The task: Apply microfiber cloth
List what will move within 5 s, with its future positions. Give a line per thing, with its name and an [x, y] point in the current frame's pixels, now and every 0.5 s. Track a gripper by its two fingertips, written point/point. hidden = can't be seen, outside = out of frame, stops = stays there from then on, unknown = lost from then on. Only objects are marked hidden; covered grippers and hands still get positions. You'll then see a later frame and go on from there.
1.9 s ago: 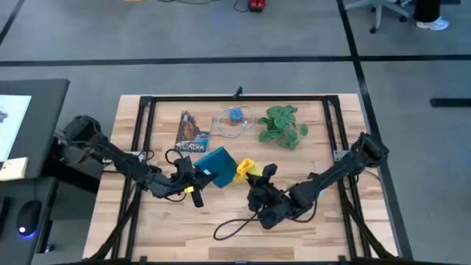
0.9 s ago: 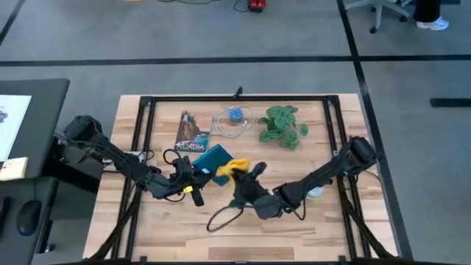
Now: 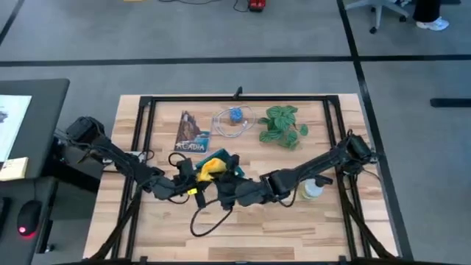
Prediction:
teal tablet: [219, 167] [218, 168] [217, 169] [216, 170] [216, 170] [215, 170] [215, 169] [215, 168] [210, 172] [208, 175] [208, 177]
yellow microfiber cloth: [212, 171] [219, 172] [225, 172] [230, 173] [229, 174] [228, 175] [228, 176] [231, 179] [239, 201] [227, 198] [212, 183]
left gripper: [215, 177]/[213, 181] [215, 178]/[213, 181] [214, 178]/[213, 181] [214, 178]/[213, 181] [214, 178]/[212, 181] [214, 178]/[212, 181] [214, 178]/[212, 181] [214, 177]/[212, 180] [209, 180]/[207, 183] [206, 184]/[204, 187] [207, 186]/[204, 189]
right gripper: [209, 176]/[210, 173] [215, 176]/[217, 173] [222, 176]/[223, 174] [227, 177]/[228, 174] [226, 178]/[227, 175] [225, 179]/[227, 176] [224, 181]/[226, 178] [228, 184]/[230, 181] [237, 204]/[239, 201] [230, 198]/[231, 195] [219, 180]/[221, 177]

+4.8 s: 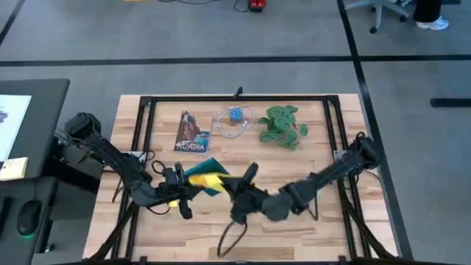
yellow microfiber cloth: [210, 182] [214, 185] [218, 188] [222, 188] [226, 181] [230, 173] [234, 177] [236, 176] [221, 176] [216, 172] [223, 173]
right gripper: [218, 180]/[219, 177] [221, 181]/[222, 179] [224, 183]/[226, 180] [226, 184]/[228, 182] [225, 183]/[227, 180] [224, 182]/[227, 179] [223, 184]/[225, 181] [226, 181]/[228, 178] [207, 180]/[208, 177] [202, 177]/[204, 174] [209, 180]/[211, 177]

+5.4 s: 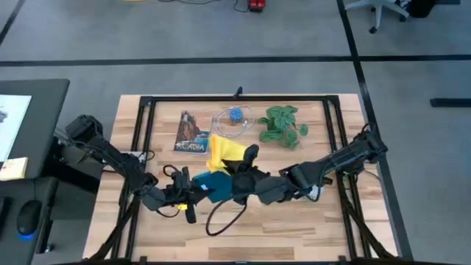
teal tablet: [213, 186] [215, 184] [212, 183] [207, 182] [203, 181] [202, 181] [205, 192] [214, 213] [222, 222] [226, 224] [225, 217]
yellow microfiber cloth: [227, 154] [232, 157] [235, 166] [238, 176] [242, 186] [237, 195] stops
left gripper: [215, 190]/[213, 193] [213, 188]/[211, 191] [209, 187]/[207, 190] [205, 187]/[203, 190] [200, 186]/[199, 189] [199, 187]/[198, 190] [202, 197]/[200, 199] [209, 214]/[208, 216] [219, 221]/[217, 223] [223, 222]/[221, 225] [223, 216]/[222, 205]
right gripper: [220, 162]/[222, 159] [232, 161]/[235, 158] [234, 170]/[236, 167] [233, 181]/[234, 178] [231, 192]/[233, 189] [228, 202]/[227, 196] [235, 211]/[236, 200] [242, 218]/[249, 206] [235, 216]/[242, 207] [237, 222]/[242, 214] [236, 212]/[240, 211]

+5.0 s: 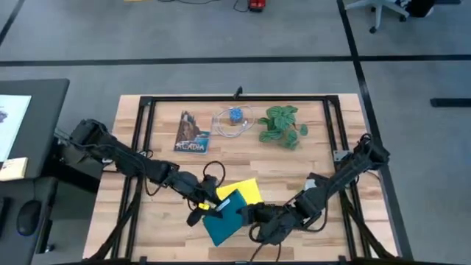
teal tablet: [225, 217] [238, 197] [235, 185] [236, 188] [235, 186] [214, 169] [197, 182] [197, 181] [198, 184] [206, 184] [215, 184]
yellow microfiber cloth: [237, 197] [237, 197] [237, 197] [237, 197] [237, 197] [237, 197] [237, 197] [237, 199] [230, 202] [225, 193] [219, 183]
left gripper: [223, 216]/[222, 205] [213, 190]/[213, 177] [231, 208]/[233, 196] [237, 193]/[242, 186] [235, 186]/[237, 184] [210, 177]/[208, 174] [192, 188]/[190, 185] [192, 186]/[190, 185] [197, 191]/[195, 188] [203, 192]/[201, 189] [208, 193]/[206, 190]
right gripper: [236, 212]/[240, 211] [241, 199]/[241, 196] [241, 185]/[241, 182] [242, 188]/[241, 185] [242, 193]/[238, 178] [244, 205]/[238, 189] [230, 205]/[228, 191] [233, 204]/[232, 200] [229, 204]/[230, 200] [222, 197]/[223, 193] [214, 190]/[216, 186]

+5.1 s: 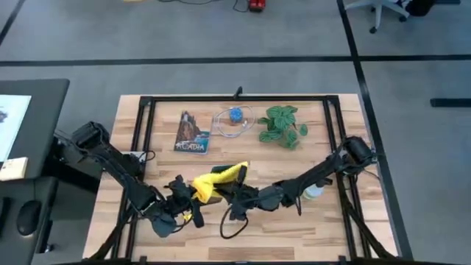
yellow microfiber cloth: [218, 181] [224, 176] [230, 171] [225, 186] [220, 193] [220, 193] [221, 192] [222, 192] [226, 189] [228, 184] [229, 177]
right gripper: [213, 188]/[214, 185] [219, 182]/[220, 178] [224, 178]/[226, 174] [219, 191]/[221, 187] [213, 196]/[215, 192] [214, 195]/[215, 191] [214, 194]/[216, 191] [215, 194]/[217, 190] [218, 195]/[219, 192] [220, 190]/[221, 187] [222, 182]/[224, 179]

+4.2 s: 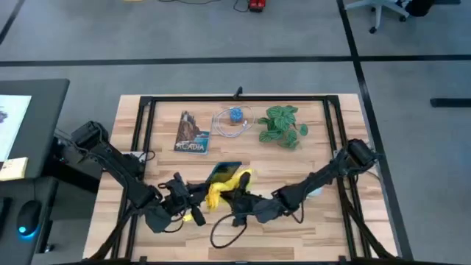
teal tablet: [222, 181] [222, 183] [223, 184] [224, 185] [224, 184] [224, 183] [222, 182] [219, 180] [217, 185] stops
yellow microfiber cloth: [227, 188] [228, 182] [229, 175] [230, 168] [238, 160] [247, 152] [248, 155] [238, 176] [249, 183] [260, 189] [263, 198]
left gripper: [213, 186]/[211, 184] [215, 188]/[213, 185] [217, 190]/[215, 187] [219, 192]/[216, 188] [218, 190]/[216, 187] [218, 189]/[215, 186] [215, 187]/[213, 185] [210, 187]/[208, 184] [208, 191]/[206, 188] stops
right gripper: [219, 195]/[220, 192] [221, 187]/[222, 184] [223, 179]/[224, 176] [224, 172]/[227, 168] [233, 164]/[235, 161] [242, 157]/[244, 154] [243, 161]/[245, 158] [231, 182]/[233, 179] [242, 185]/[243, 182] [254, 190]/[254, 186] [256, 199]/[256, 195]

